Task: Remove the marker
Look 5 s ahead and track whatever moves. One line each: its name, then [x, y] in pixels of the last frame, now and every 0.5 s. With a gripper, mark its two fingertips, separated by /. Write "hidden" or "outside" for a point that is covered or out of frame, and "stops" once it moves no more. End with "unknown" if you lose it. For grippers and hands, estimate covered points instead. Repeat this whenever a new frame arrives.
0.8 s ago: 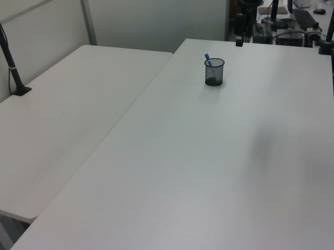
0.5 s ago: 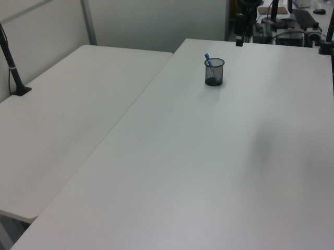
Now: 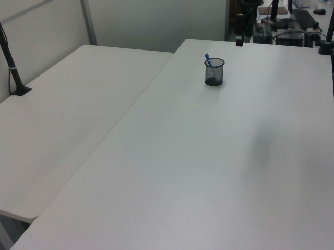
blue and white marker: [213, 68] [213, 68] [213, 68] [213, 68] [213, 68] [213, 68] [213, 68] [213, 68] [213, 68] [213, 68] [210, 54]
gripper: [248, 37]/[240, 46] [248, 36]/[240, 45] [248, 35]/[239, 44] [247, 32]/[237, 40] [230, 33]/[217, 40] [221, 40]/[208, 47] [216, 43]/[203, 50] [212, 50]/[201, 57] [209, 57]/[202, 61] [207, 57]/[205, 58] [205, 45]/[203, 47]

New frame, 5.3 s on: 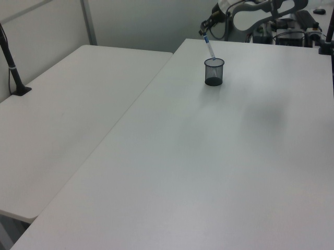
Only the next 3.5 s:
blue and white marker: [209, 46] [210, 54] [208, 74] [208, 90] [209, 98] [210, 101] stops
gripper: [203, 33]/[201, 34] [202, 41]/[200, 43] [197, 64]/[195, 65] [197, 82]/[195, 83] [198, 90]/[195, 93] [198, 85]/[191, 93] [210, 73]/[202, 85] [245, 42]/[237, 54]

